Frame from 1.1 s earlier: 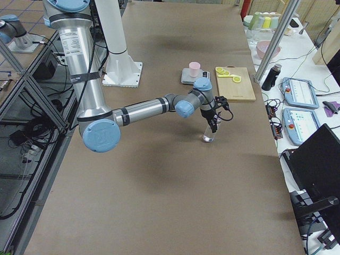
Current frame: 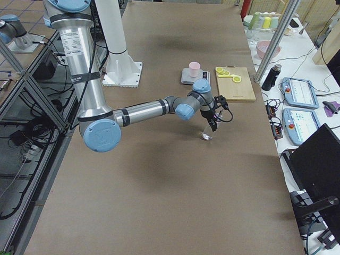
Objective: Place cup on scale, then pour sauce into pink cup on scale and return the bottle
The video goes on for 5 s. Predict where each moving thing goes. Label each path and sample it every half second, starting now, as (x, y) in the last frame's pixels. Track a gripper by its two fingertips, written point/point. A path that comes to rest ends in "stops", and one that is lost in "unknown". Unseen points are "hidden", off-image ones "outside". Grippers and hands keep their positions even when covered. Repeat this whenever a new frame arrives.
robot's right gripper: (210, 123)/(214, 130) (210, 122)/(214, 130) (210, 122)/(214, 129) (210, 121)/(214, 129) (209, 120)/(214, 128) (209, 120)/(214, 128) (209, 120)/(213, 128) (209, 120)/(214, 128) (209, 120)/(214, 128) (208, 118)/(214, 129) (199, 118)/(204, 130)

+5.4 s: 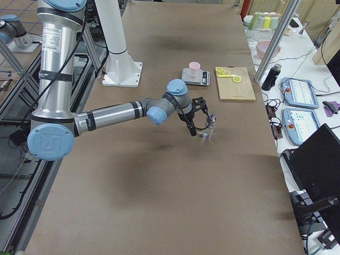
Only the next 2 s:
robot's right gripper: (190, 123)/(194, 135) (190, 128)/(192, 144) (196, 137)/(198, 154) (202, 141)/(204, 158) (207, 148)/(209, 166)

